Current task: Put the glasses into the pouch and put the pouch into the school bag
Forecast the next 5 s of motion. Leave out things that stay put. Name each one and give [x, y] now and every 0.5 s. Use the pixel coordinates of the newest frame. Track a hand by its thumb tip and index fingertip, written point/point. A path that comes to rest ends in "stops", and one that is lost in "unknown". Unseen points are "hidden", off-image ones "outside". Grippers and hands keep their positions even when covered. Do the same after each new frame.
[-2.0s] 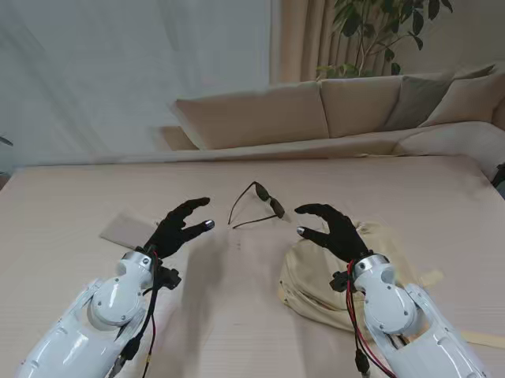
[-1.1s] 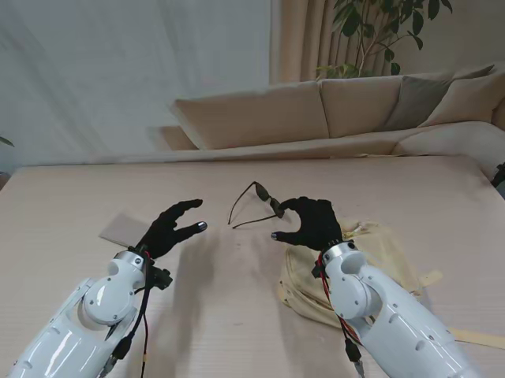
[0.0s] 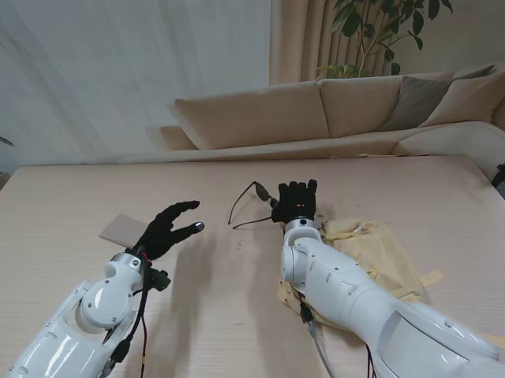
dark sunglasses: [259, 205] [259, 206] [262, 214] [263, 217] [258, 218] [254, 220] [238, 220] [230, 219] [226, 220] [221, 216] [220, 214]
left robot hand: [203, 226]/[199, 203] [203, 225]/[198, 203] [203, 225]/[198, 203] [202, 226]/[198, 203] [202, 233]/[198, 205] [201, 239]/[198, 206] [206, 243]/[202, 191] [223, 237]/[223, 186] [224, 224]/[225, 203] [222, 218]/[221, 209] [221, 217]/[219, 209]
right robot hand: [272, 204]/[282, 187] [273, 207]/[280, 193] [274, 210]/[279, 197] [275, 210]/[277, 198] [271, 208]/[271, 196] [268, 206]/[265, 194] [258, 202]/[254, 191] [249, 207]/[245, 195] [241, 212]/[238, 201] [235, 210]/[229, 194] [247, 199]/[236, 176]

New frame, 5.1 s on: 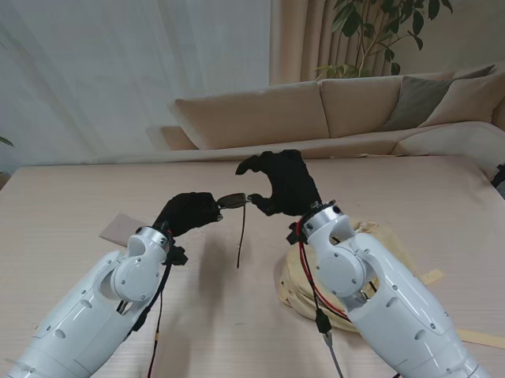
dark sunglasses: [220, 213] [223, 211] [229, 213] [231, 213] [232, 214] [231, 216] [230, 215] [230, 212] [232, 209] [233, 211] [238, 212]
left robot hand: [221, 217]/[219, 209] [223, 217]/[219, 208] [233, 220]/[230, 210] [236, 221]/[234, 211] [236, 222]/[235, 211] [229, 225]/[234, 206] [218, 236]/[230, 195] [215, 240]/[226, 195] [221, 234]/[226, 195] [223, 224]/[222, 206] [226, 221]/[223, 210]
right robot hand: [249, 198]/[238, 172] [267, 220]/[243, 180] [251, 221]/[230, 181] [248, 216]/[237, 189] [250, 214]/[246, 201] [249, 216]/[246, 202] [251, 214]/[248, 200] [252, 212]/[249, 198] [251, 212]/[248, 197] [250, 216]/[248, 202] [249, 222]/[247, 206]

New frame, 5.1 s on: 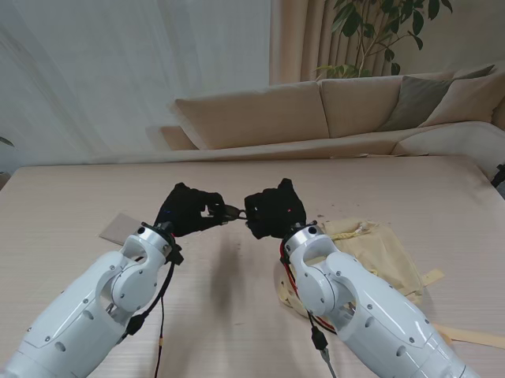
dark sunglasses: [239, 213] [241, 212] [241, 212] [241, 212] [246, 212] [252, 211] [257, 213] [260, 216] [263, 217] [266, 216] [268, 216]
left robot hand: [226, 220]/[223, 210] [229, 223]/[226, 212] [230, 222]/[228, 212] [231, 224]/[230, 211] [200, 245]/[210, 220] [159, 271]/[184, 232] [134, 276]/[168, 236] [132, 272]/[165, 233] [134, 269]/[166, 230] [140, 266]/[169, 229] [143, 265]/[172, 229]
right robot hand: [249, 223]/[247, 207] [250, 221]/[248, 206] [249, 222]/[247, 206] [248, 224]/[248, 207] [252, 224]/[252, 207] [257, 223]/[257, 207] [261, 224]/[261, 209] [264, 227]/[264, 211] [266, 228]/[266, 212] [269, 228]/[270, 212] [271, 228]/[272, 211]

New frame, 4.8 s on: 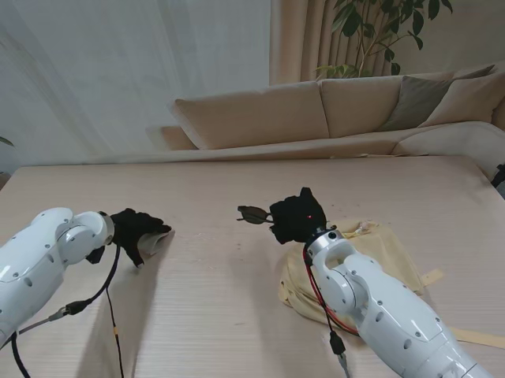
dark sunglasses: [268, 216] [268, 216] [268, 216] [268, 216] [268, 216] [267, 216] [266, 217] [265, 218] [265, 219] [260, 217] [248, 213]
grey glasses pouch: [137, 234] [138, 234] [138, 234] [138, 235] [138, 235] [137, 235] [137, 235] [137, 236] [137, 237] [145, 232] [168, 217]
left robot hand: [142, 265]/[171, 229] [144, 265]/[173, 230] [144, 265]/[175, 232] [144, 266]/[174, 235] [144, 262]/[174, 234] [148, 262]/[170, 235] [149, 260]/[167, 236] [151, 258]/[166, 236] [151, 256]/[166, 238] [160, 249]/[174, 230] [187, 232]/[197, 208]
right robot hand: [271, 228]/[272, 211] [271, 228]/[272, 211] [271, 228]/[272, 211] [271, 228]/[271, 211] [271, 228]/[271, 211] [270, 228]/[271, 211] [269, 229]/[270, 212] [268, 230]/[269, 214] [267, 230]/[269, 214] [264, 229]/[264, 212] [254, 225]/[252, 207]

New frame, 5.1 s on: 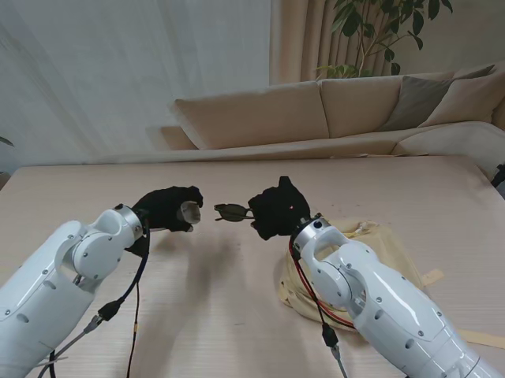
dark sunglasses: [246, 213] [241, 210] [238, 211] [239, 213] [234, 212] [227, 211] [233, 210] [237, 210] [236, 209] [238, 209] [238, 206]
grey glasses pouch: [171, 215] [190, 220] [200, 220] [205, 220] [208, 219] [209, 220] [207, 219] stops
left robot hand: [191, 229]/[200, 205] [210, 234]/[220, 207] [222, 234]/[231, 205] [228, 233]/[236, 205] [232, 232]/[238, 204] [234, 230]/[239, 203] [229, 228]/[235, 204] stops
right robot hand: [252, 224]/[250, 206] [250, 219]/[245, 202] [250, 219]/[243, 203] [252, 221]/[242, 204] [249, 222]/[239, 205] [237, 221]/[225, 199] [243, 208]/[238, 170] [261, 211]/[267, 175] [265, 213]/[272, 180] [261, 217]/[268, 200] [260, 210]/[260, 196]

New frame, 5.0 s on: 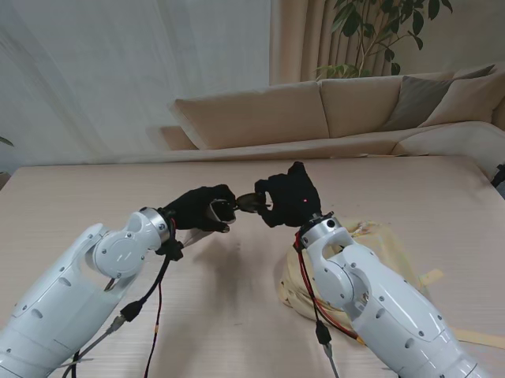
dark sunglasses: [238, 206] [227, 204] [222, 206] [221, 206] [220, 203] [220, 196] [228, 188] [234, 183] [234, 182] [235, 185] [227, 188]
grey glasses pouch: [205, 219] [208, 219] [208, 217] [210, 217] [208, 214] [207, 210] [220, 209] [230, 211] [234, 213] stops
left robot hand: [228, 229]/[234, 205] [230, 228]/[235, 202] [228, 226]/[234, 200] [230, 225]/[236, 199] [229, 221]/[233, 194] [228, 212]/[229, 185] [237, 202]/[237, 176] [245, 195]/[243, 170] [245, 195]/[242, 170] [246, 198]/[244, 170] [237, 193]/[233, 158]
right robot hand: [260, 210]/[260, 196] [244, 206]/[236, 190] [238, 213]/[230, 197] [236, 211]/[229, 194] [235, 211]/[234, 181] [245, 222]/[260, 180] [227, 234]/[250, 193] [210, 225]/[246, 189] [211, 214]/[247, 186] [229, 216]/[245, 186] [232, 214]/[240, 188]

